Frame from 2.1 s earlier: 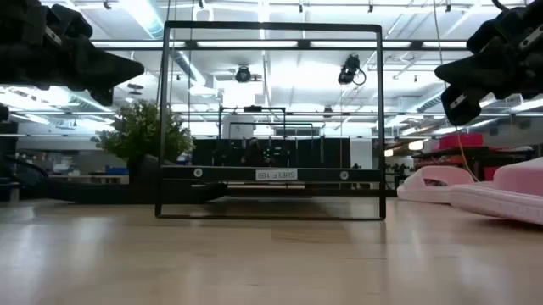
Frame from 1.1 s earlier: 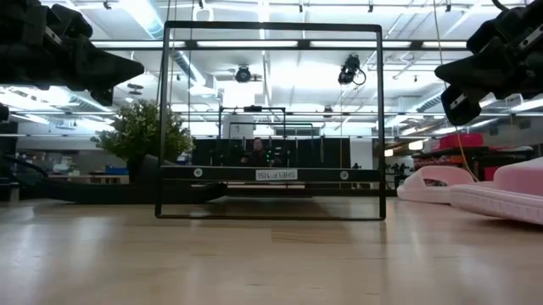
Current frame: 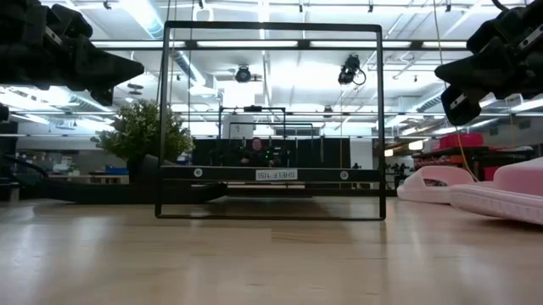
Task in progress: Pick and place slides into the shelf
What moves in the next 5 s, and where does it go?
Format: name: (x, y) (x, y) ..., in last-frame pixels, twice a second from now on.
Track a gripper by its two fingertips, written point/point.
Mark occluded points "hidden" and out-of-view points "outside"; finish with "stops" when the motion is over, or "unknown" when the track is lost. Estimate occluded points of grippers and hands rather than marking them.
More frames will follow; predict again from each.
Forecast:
robot's left gripper: (143, 71)/(142, 69) (143, 71)/(142, 69) (143, 70)/(142, 68) (143, 75)/(142, 73) (143, 75)/(142, 73) (143, 72)/(142, 70) (174, 28)/(174, 26) outside outside outside (175, 2)/outside
robot's right gripper: (438, 73)/(437, 75) (438, 73)/(437, 75) (438, 73)/(437, 75) (438, 73)/(437, 75) (429, 80)/(428, 82) (416, 79)/(416, 81) (390, 17)/(390, 18) outside outside (356, 33)/(357, 34) (378, 90)/(378, 91)

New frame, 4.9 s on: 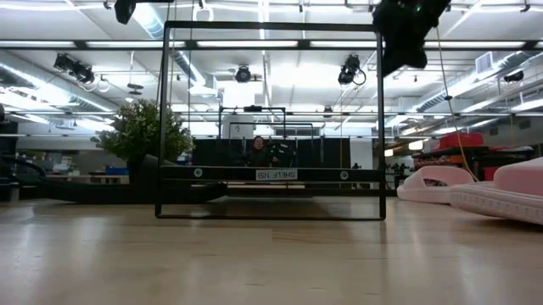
pink slide sandal: (450, 186) (450, 186) (450, 186) (450, 186) (450, 186) (450, 186) (453, 187) (457, 187) (455, 176) (432, 139) (390, 96)
robot's right gripper: (377, 80)/(377, 81) (399, 126)/(399, 127) (404, 153)/(410, 157) (407, 163)/(415, 170) (410, 167)/(416, 175) (414, 169)/(420, 178) (421, 171)/(426, 183) (431, 178)/(432, 180) (426, 159)/(426, 159) (410, 99)/(410, 99) (375, 41)/(375, 41)

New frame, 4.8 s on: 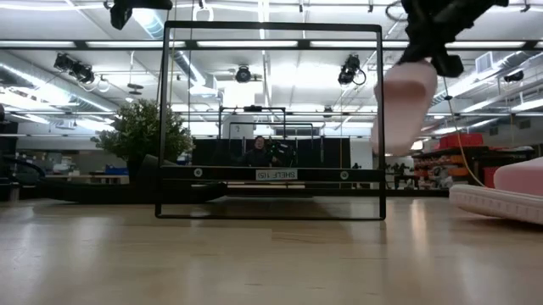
pink slide sandal: (405, 106) (369, 82) (339, 66) (327, 66) (327, 75) (328, 86) (322, 97) (308, 86) (301, 91) (289, 100) (280, 108)
black metal shelf: (271, 124) (271, 124) (271, 124) (271, 124) (271, 124) (271, 124) (271, 124) (271, 124) (271, 124) (252, 122) (238, 121)
robot's right gripper: (394, 63)/(394, 63) (358, 39)/(358, 39) (349, 23)/(349, 23) (341, 14)/(341, 14) (346, 22)/(346, 22) (354, 37)/(354, 37) (349, 36)/(349, 36) (342, 27)/(342, 27) (332, 36)/(332, 36) (326, 42)/(326, 42) (320, 55)/(320, 55)

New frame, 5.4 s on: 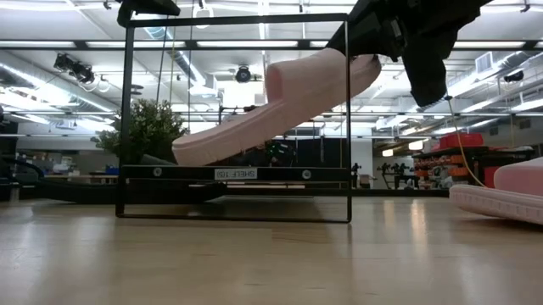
pink slide sandal: (283, 108) (309, 101) (348, 148) (382, 173) (382, 173) (382, 173) (382, 173) (381, 172) (375, 171) (359, 168) (357, 134)
black metal shelf: (238, 121) (238, 121) (238, 121) (238, 121) (238, 121) (238, 121) (238, 121) (237, 121) (231, 121) (206, 123) (206, 123)
black slide sandal: (132, 185) (132, 185) (132, 185) (132, 185) (132, 185) (132, 185) (132, 185) (132, 185) (128, 185) (115, 185) (115, 185)
robot's left gripper: (180, 14)/(181, 13) (180, 15)/(181, 13) (187, 24)/(188, 23) stops
robot's right gripper: (328, 53)/(328, 53) (339, 39)/(339, 39) (329, 13)/(329, 13) outside (414, 70)/(434, 82) (395, 121)/(449, 148) (405, 146)/(458, 173) (393, 151)/(437, 184) (389, 155)/(415, 178) (398, 172)/(400, 173) (380, 100)/(381, 101)

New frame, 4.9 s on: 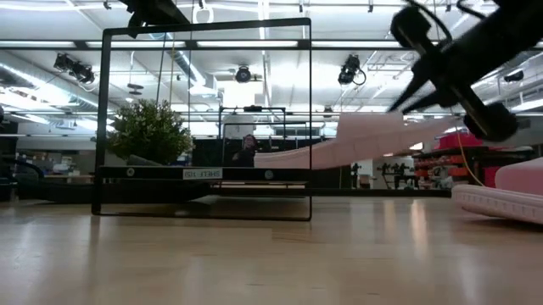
pink slide sandal: (361, 143) (329, 99) (285, 91) (259, 103) (246, 111) (241, 119) (248, 129) (254, 139) (257, 143) stops
robot's right gripper: (385, 115)/(385, 116) (353, 49)/(354, 50) (316, 61)/(317, 62) (291, 83)/(291, 84) (284, 87)/(284, 88) (290, 87)/(291, 88) (301, 104)/(302, 105) (309, 122)/(311, 125) (320, 110)/(328, 125) (399, 63)/(415, 83) (494, 78)/(520, 97)

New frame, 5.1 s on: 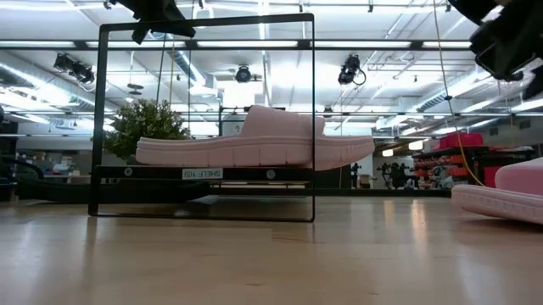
pink slide sandal: (523, 194) (523, 194) (523, 194) (522, 194) (518, 196) (491, 158) (442, 87) (391, 25) (330, 24) (308, 19) (301, 12)
robot's left gripper: (194, 36)/(195, 35) (194, 36)/(195, 35) (195, 36)/(195, 35) (195, 36)/(195, 35) (194, 36)/(195, 35) (194, 36)/(195, 35) (195, 36)/(195, 35) (206, 36)/(207, 34) (235, 8)/(235, 6) outside (251, 1)/outside
robot's right gripper: (507, 77)/(534, 97) outside outside outside (541, 158)/outside (513, 122)/(515, 123) (452, 40)/(454, 41) outside (319, 0)/(319, 1) outside outside

